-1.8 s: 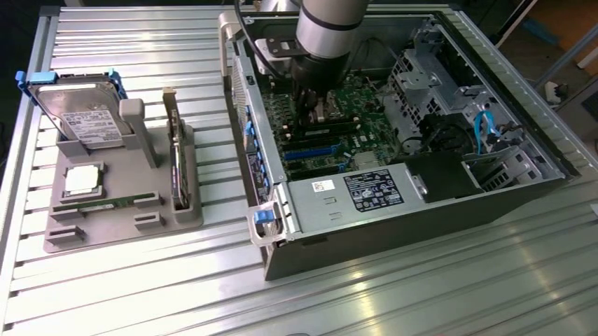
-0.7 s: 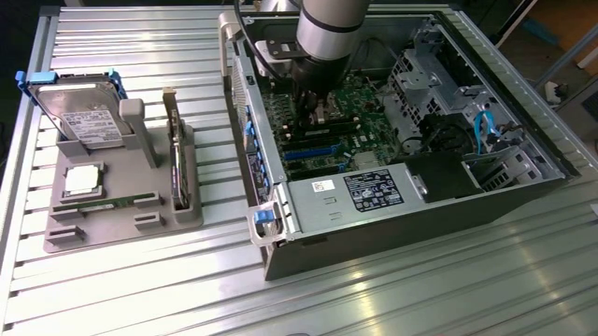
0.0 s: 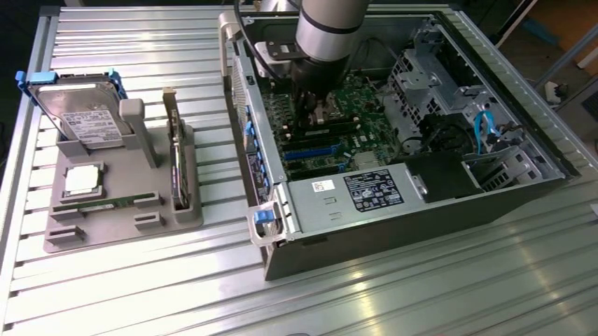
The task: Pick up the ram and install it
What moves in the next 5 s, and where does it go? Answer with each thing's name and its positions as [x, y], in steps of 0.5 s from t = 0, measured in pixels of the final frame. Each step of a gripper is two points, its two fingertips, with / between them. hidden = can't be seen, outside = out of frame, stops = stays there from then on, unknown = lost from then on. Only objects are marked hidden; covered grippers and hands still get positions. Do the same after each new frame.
gripper: [300, 124]/[301, 125] [300, 125]/[300, 126] [303, 117]/[303, 117] [304, 111]/[304, 111] [305, 107]/[305, 108] [306, 103]/[306, 104] [306, 101]/[307, 101] [308, 97]/[308, 97] [308, 93]/[309, 93] [309, 93]/[309, 93] [314, 92]/[315, 93]

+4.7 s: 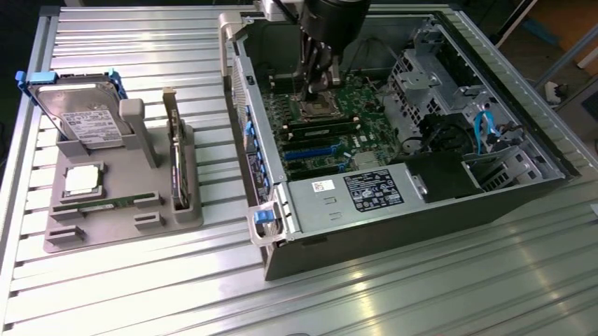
gripper: [310, 93]/[310, 93] [318, 92]/[318, 92] [327, 91]/[327, 91] [338, 90]/[338, 90] [342, 90]/[342, 90] [343, 88]/[343, 88] [345, 81]/[345, 81] [348, 73]/[349, 73] [351, 66]/[351, 66] stops

